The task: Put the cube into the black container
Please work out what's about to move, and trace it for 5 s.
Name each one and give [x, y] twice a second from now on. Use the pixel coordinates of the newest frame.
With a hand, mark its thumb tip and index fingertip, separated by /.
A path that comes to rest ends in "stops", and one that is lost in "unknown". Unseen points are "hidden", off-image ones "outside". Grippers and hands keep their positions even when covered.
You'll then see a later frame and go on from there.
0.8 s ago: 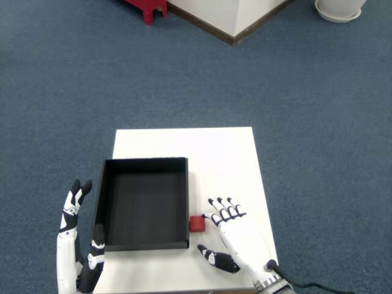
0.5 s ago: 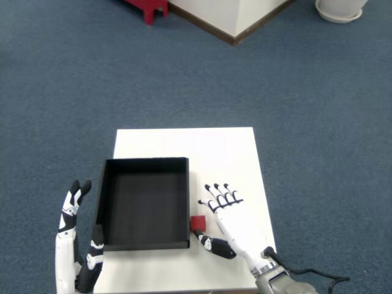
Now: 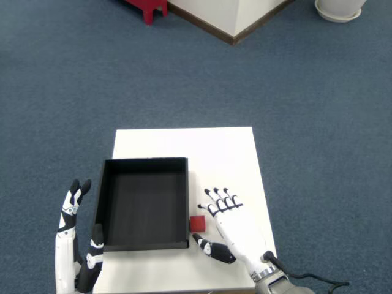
red cube: [197, 224] [197, 224] [197, 224] [197, 224] [197, 224] [197, 224] [198, 233] [198, 235] stops
left robot hand: [97, 225]/[89, 180] [100, 220]/[92, 175] [108, 216]/[102, 171] [116, 211]/[113, 168] [113, 217]/[108, 175] [109, 224]/[102, 183] [104, 234]/[98, 193] [106, 232]/[99, 189] [110, 231]/[104, 189] [114, 232]/[109, 190] [114, 233]/[110, 191]
right robot hand: [194, 235]/[198, 206] [197, 232]/[202, 205] [202, 232]/[207, 205] [206, 231]/[213, 205] [199, 236]/[204, 209] [196, 243]/[201, 214] [193, 252]/[198, 224] [193, 252]/[199, 225] [200, 246]/[202, 226] [204, 244]/[205, 227] [205, 245]/[205, 227]

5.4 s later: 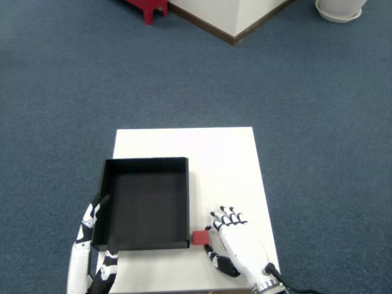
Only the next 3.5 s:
red cube: [201, 238] [200, 233] [194, 224] [180, 213] [161, 205] [152, 175] [173, 158] [220, 195]
left robot hand: [113, 236]/[108, 195] [107, 236]/[101, 195] [95, 238]/[88, 197] [85, 241]/[78, 201] [82, 245]/[75, 205] [84, 249]/[77, 209] [82, 251]/[76, 212] [79, 252]/[73, 214]
right robot hand: [206, 246]/[206, 228] [209, 237]/[204, 221] [205, 228]/[200, 212] [197, 218]/[193, 203] [183, 210]/[180, 200] [176, 215]/[175, 210] [183, 227]/[183, 222] [187, 232]/[186, 227]
human hand: outside outside outside outside [141, 194]/[132, 189] [146, 181]/[137, 173] [167, 154]/[159, 148] [217, 191]/[209, 183]

